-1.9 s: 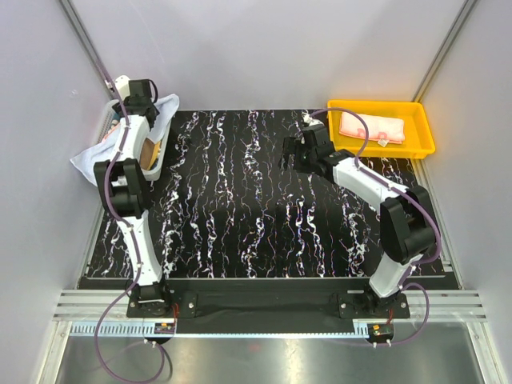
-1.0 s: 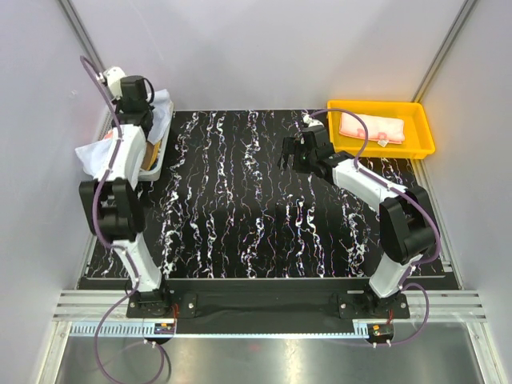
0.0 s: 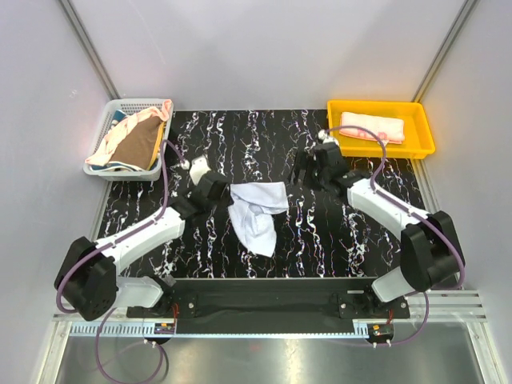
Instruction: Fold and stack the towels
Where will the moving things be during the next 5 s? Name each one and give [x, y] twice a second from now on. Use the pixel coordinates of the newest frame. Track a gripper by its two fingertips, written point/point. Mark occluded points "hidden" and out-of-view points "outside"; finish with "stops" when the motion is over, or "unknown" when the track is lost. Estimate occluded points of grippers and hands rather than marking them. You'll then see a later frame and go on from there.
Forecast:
light blue towel: [256, 214] [256, 214] [256, 214] [256, 214] [251, 209] [245, 205] [243, 204] [243, 203] [245, 197] [261, 159] [265, 166]
robot's left gripper: [217, 199]/[229, 194] [255, 157]/[269, 157] [264, 176]/[278, 183] [271, 180]/[283, 188] [269, 176]/[269, 176] [237, 167]/[237, 167] [236, 166]/[236, 166] [235, 166]/[235, 166] [231, 153]/[231, 153] [225, 116]/[225, 116] [225, 127]/[225, 127]
robot's right gripper: [288, 178]/[312, 182] [293, 208]/[311, 213] [304, 203]/[318, 209] [304, 206]/[318, 212] [297, 208]/[311, 213] [273, 192]/[287, 197] [256, 188]/[267, 194] [254, 188]/[259, 191] [269, 183]/[269, 183] [303, 114]/[303, 114] [328, 112]/[328, 112]

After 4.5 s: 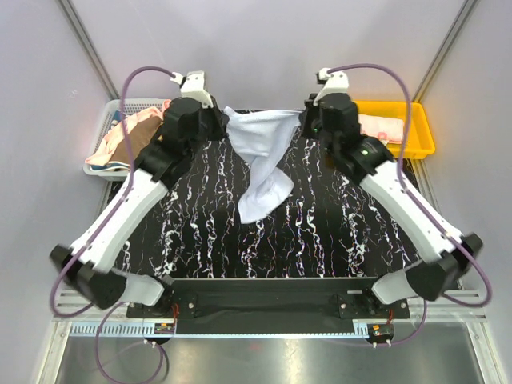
light blue towel: [261, 158] [264, 165] [264, 174] [262, 175] [265, 172] [267, 181] [270, 188] stops
robot's left gripper: [225, 116]/[225, 116] [225, 127]/[225, 127] [216, 113]/[216, 113] [227, 118]/[227, 118] [232, 122]/[232, 122] [224, 163]/[229, 161] [245, 170]/[252, 168] [251, 192]/[261, 188] [252, 192]/[261, 189] [256, 190]/[264, 187] [258, 193]/[266, 191]
robot's right gripper: [300, 116]/[300, 116] [327, 111]/[327, 111] [314, 109]/[314, 109] [293, 119]/[293, 119] [297, 119]/[297, 119] [305, 155]/[310, 155] [308, 161]/[318, 163] [311, 161]/[320, 163] [313, 165]/[320, 167] [317, 167]/[318, 167] [317, 167]/[318, 167]

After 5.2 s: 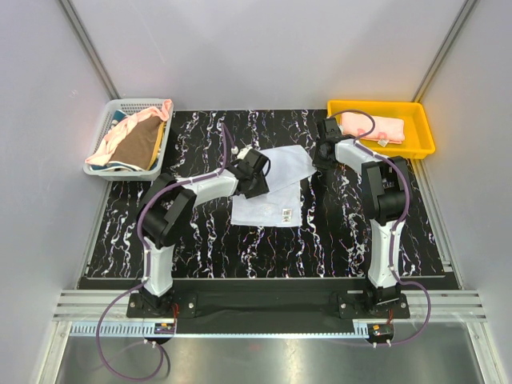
robot's left gripper: [259, 193]/[266, 191] [260, 192]/[267, 190] [262, 193]/[266, 192] [263, 190]/[263, 190] [244, 163]/[244, 163] [231, 151]/[231, 151] [228, 178]/[228, 178] [234, 198]/[234, 198] [233, 194]/[233, 194] [232, 206]/[232, 206] [233, 214]/[233, 214]
robot's right gripper: [317, 167]/[318, 167] [317, 167]/[318, 167] [318, 167]/[318, 167] [318, 166]/[319, 167] [314, 154]/[314, 155] [305, 153]/[306, 153] [301, 177]/[302, 177] [305, 195]/[306, 195] [305, 194]/[305, 194] [303, 208]/[303, 208] [302, 215]/[303, 215]

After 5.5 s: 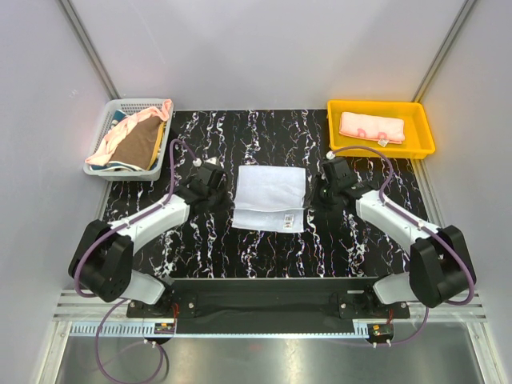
robot's left gripper: [233, 205]/[233, 205] [232, 217]/[232, 217] [233, 221]/[233, 221] [232, 220]/[232, 220] [229, 208]/[229, 208] [230, 223]/[230, 223] [223, 185]/[234, 182] [236, 169]/[247, 169] [239, 172]/[250, 172] [242, 169]/[253, 169] [246, 169]/[254, 169]
robot's right gripper: [305, 206]/[305, 206] [302, 226]/[303, 226] [298, 228]/[304, 230] [302, 227]/[302, 227] [300, 220]/[300, 220] [298, 239]/[302, 240] [303, 200]/[312, 204] [306, 185]/[315, 189] [306, 178]/[314, 181] [307, 177]/[319, 181] [311, 184]/[323, 187]

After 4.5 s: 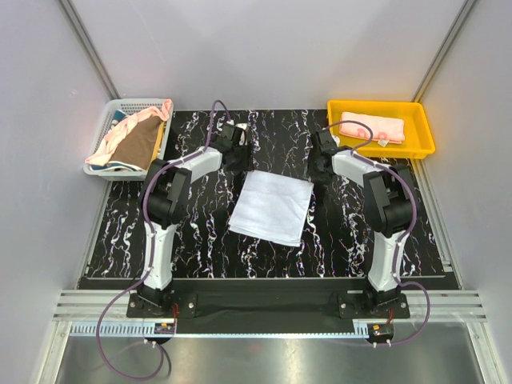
light blue towel: [271, 208] [271, 208] [271, 208] [272, 199] [270, 193] [272, 196] [271, 200] [269, 203] stops
robot's left gripper: [242, 169]/[253, 169] [246, 169]/[254, 169] [248, 169]/[253, 169] [243, 165]/[243, 165] [238, 159]/[238, 159] [238, 169]/[238, 169] [238, 183]/[238, 183] [234, 190]/[234, 190] [234, 199]/[234, 199] [232, 205]/[234, 205] [233, 196]/[239, 195]
robot's right gripper: [307, 177]/[319, 181] [311, 184]/[323, 188] [310, 185]/[316, 187] [308, 172]/[309, 172] [307, 163]/[307, 163] [310, 171]/[310, 171] [305, 193]/[306, 193] [305, 199]/[305, 199] [305, 203]/[306, 203] [303, 208]/[307, 209] [302, 198]/[310, 200]

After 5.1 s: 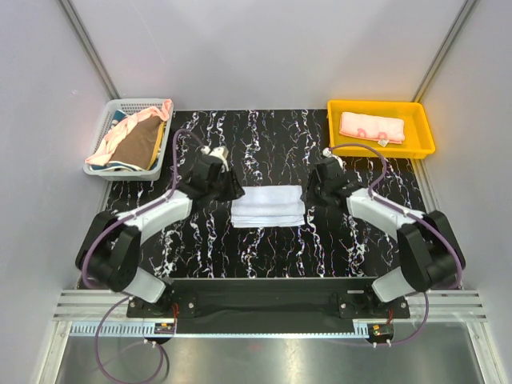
light blue towel: [268, 206] [268, 207] [270, 210] [270, 210] [270, 210] [271, 211] [272, 211] [273, 212] [278, 205] [299, 168] [317, 138]
robot's left gripper: [237, 193]/[244, 192] [245, 208]/[251, 207] [244, 210]/[250, 210] [241, 218]/[247, 217] [241, 217]/[245, 217] [244, 206]/[249, 205] [270, 216]/[275, 217] [274, 223]/[278, 223] [273, 207]/[278, 208] [235, 186]/[242, 186] [221, 201]/[228, 202]
robot's right gripper: [301, 197]/[309, 199] [303, 209]/[309, 211] [303, 218]/[310, 219] [299, 221]/[306, 223] [301, 224]/[302, 224] [301, 222]/[308, 224] [298, 210]/[309, 213] [298, 210]/[306, 212] [307, 204]/[307, 204] [322, 145]/[322, 145] [356, 116]/[356, 116]

